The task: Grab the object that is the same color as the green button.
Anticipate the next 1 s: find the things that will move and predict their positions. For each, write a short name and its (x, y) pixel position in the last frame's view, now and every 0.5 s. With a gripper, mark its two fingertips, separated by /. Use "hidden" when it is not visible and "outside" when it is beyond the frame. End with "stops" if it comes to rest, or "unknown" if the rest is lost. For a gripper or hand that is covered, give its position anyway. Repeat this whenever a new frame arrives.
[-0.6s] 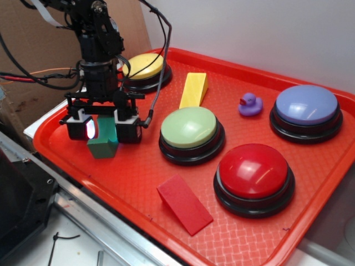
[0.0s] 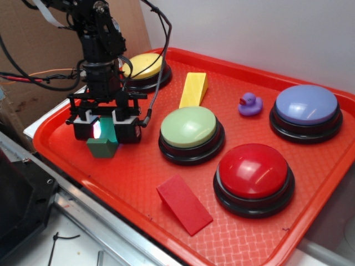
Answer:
green block: (104, 137) (98, 103) (70, 26)
black robot gripper: (94, 139)/(118, 142) (85, 106)/(113, 107) (54, 31)/(89, 30)

